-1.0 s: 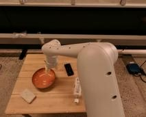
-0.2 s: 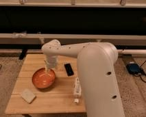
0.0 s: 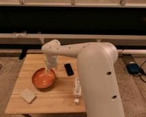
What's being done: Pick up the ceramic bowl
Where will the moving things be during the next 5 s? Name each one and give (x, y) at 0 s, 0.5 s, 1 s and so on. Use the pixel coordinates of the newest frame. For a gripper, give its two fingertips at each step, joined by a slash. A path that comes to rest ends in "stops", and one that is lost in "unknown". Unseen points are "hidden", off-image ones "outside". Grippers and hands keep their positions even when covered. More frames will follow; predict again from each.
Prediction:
orange ceramic bowl: (44, 78) (44, 78) (44, 78) (44, 78) (44, 78) (44, 78) (44, 78) (42, 79) (42, 81) (44, 76) (44, 73)
robot's right gripper: (46, 75)/(57, 71) (46, 75)/(57, 71) (46, 75)/(57, 71) (45, 76)/(56, 72) (46, 78)/(57, 74) (47, 80)/(57, 76) (47, 81)/(57, 77) (51, 80)/(53, 79) (53, 79)/(53, 79) (54, 73)/(55, 73) (54, 71)/(55, 71)

